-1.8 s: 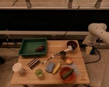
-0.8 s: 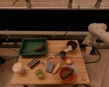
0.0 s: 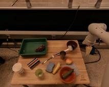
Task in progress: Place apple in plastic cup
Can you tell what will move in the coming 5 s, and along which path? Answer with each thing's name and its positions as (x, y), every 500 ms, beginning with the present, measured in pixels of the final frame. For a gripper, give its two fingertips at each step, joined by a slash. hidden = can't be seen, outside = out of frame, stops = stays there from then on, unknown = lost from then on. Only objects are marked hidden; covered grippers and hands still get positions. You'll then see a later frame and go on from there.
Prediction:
robot's right gripper: (86, 56)/(82, 46) (86, 55)/(81, 46) (82, 57)/(75, 48) (79, 60)/(71, 51) (78, 62)/(70, 53) (77, 62)/(70, 53) (75, 63)/(69, 54) (74, 63)/(68, 55) (73, 64)/(67, 55) (72, 64)/(66, 56) (71, 65)/(65, 57)

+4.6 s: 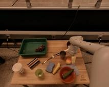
red-yellow apple: (69, 61) (69, 61) (69, 61) (68, 60) (69, 59) (67, 58) (65, 57) (62, 56) (57, 58) (57, 58) (53, 59)
robot's right gripper: (72, 64)/(66, 56) (71, 65)/(65, 57) (70, 66)/(65, 58) (70, 65)/(65, 59) (68, 62)/(67, 61) (69, 58)/(69, 58) (68, 57)/(67, 56) (61, 59)/(61, 58) (57, 61)/(56, 60) (56, 61)/(56, 61) (55, 61)/(54, 61)

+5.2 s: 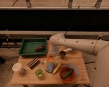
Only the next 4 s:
red-yellow apple: (51, 59) (45, 60) (43, 64) (41, 65) (40, 67) (39, 69) (39, 70) (38, 70) (39, 72)
robot's right gripper: (51, 61)/(51, 61) (45, 63)/(45, 62) (43, 66)/(43, 66) (41, 68)/(41, 67) (40, 69)/(40, 69) (40, 71)/(39, 71) (42, 73)/(36, 71) (45, 74)/(33, 70) (45, 73)/(33, 69)

